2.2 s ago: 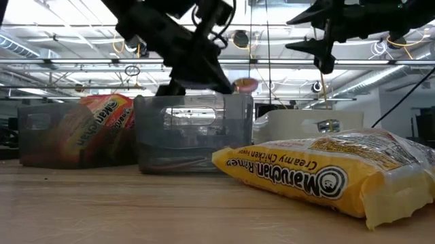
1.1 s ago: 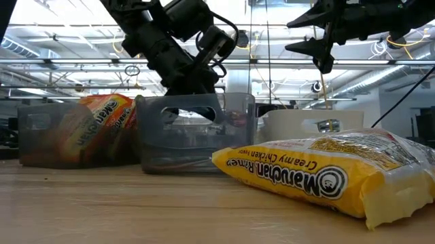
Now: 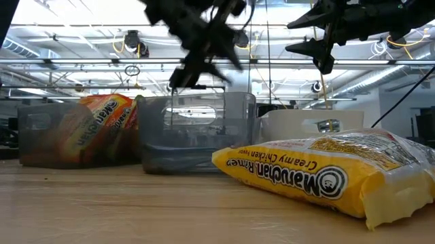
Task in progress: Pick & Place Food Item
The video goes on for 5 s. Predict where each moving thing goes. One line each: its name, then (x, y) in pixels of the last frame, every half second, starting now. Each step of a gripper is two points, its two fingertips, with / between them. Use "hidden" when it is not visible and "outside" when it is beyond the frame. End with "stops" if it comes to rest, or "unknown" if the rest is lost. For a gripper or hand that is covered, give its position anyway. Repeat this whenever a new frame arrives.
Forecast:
robot's left gripper: (229, 82)/(238, 69) outside outside outside outside outside outside (15, 10)/outside outside outside outside
robot's right gripper: (287, 28)/(286, 48) (287, 25)/(285, 46) (285, 20)/(284, 41) outside/(278, 2) outside outside outside outside/(225, 12) outside/(227, 20) (224, 2)/(228, 24) outside/(228, 16)

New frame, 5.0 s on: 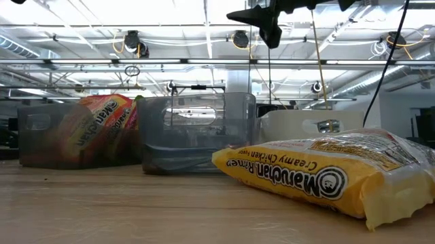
robot's left gripper: outside outside outside outside outside outside outside outside outside outside outside/(9, 133)
robot's right gripper: outside/(228, 16) outside/(231, 15) outside/(234, 22) (230, 8)/(233, 32) (231, 13)/(235, 35) (246, 31)/(249, 55) stops

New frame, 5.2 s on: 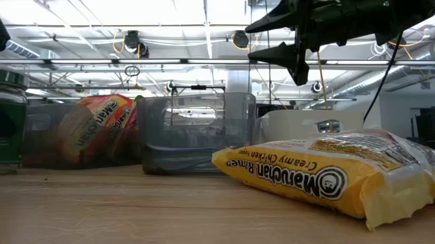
green spice jar: (5, 121) (11, 63) (15, 28) hidden hidden hidden hidden hidden hidden hidden hidden
robot's left gripper: (6, 138)/(19, 131) (7, 130)/(16, 123) (82, 12)/outside outside outside outside outside outside outside outside outside
robot's right gripper: (247, 32)/(249, 56) (247, 35)/(250, 58) outside outside outside outside outside outside outside outside outside

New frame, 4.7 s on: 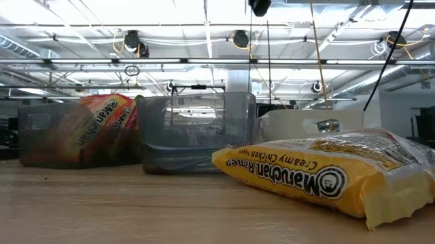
green spice jar: hidden hidden hidden hidden hidden hidden hidden hidden hidden (268, 1) (268, 21)
robot's right gripper: outside outside outside outside outside outside outside outside outside outside outside/(256, 15)

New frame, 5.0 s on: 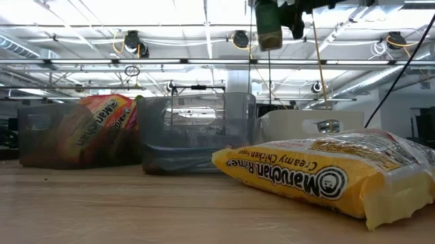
green spice jar: (268, 21) (279, 53) (291, 95) (287, 112) (278, 124) (274, 125) stops
robot's left gripper: outside outside outside (175, 5)/outside (173, 12)/outside (172, 15)/outside (172, 17)/outside (172, 17)/outside (172, 16)/outside outside outside
robot's right gripper: outside/(256, 15) (262, 27)/(268, 41) (277, 67)/(284, 77) (274, 84)/(280, 91) (264, 99)/(270, 105) (257, 108)/(265, 114) (257, 107)/(265, 114) (257, 106)/(265, 112) (263, 79)/(270, 85) outside/(296, 9) outside/(298, 11)

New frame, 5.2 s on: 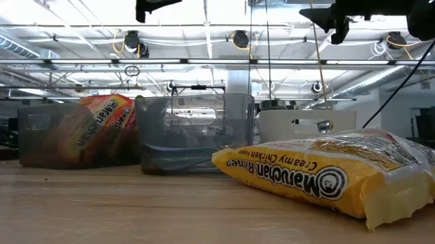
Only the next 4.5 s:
robot's left gripper: outside (183, 14)/outside (182, 45)/(190, 29) (184, 87)/(192, 75) (170, 112)/(176, 103) (164, 107)/(176, 105) (166, 103)/(182, 98) (142, 122)/(164, 117) (143, 139)/(166, 136) (149, 137)/(171, 134)
robot's right gripper: outside/(298, 12) outside/(290, 19) (276, 16)/(277, 33) (278, 9)/(275, 29) (277, 19)/(275, 39) (277, 25)/(276, 43) stops

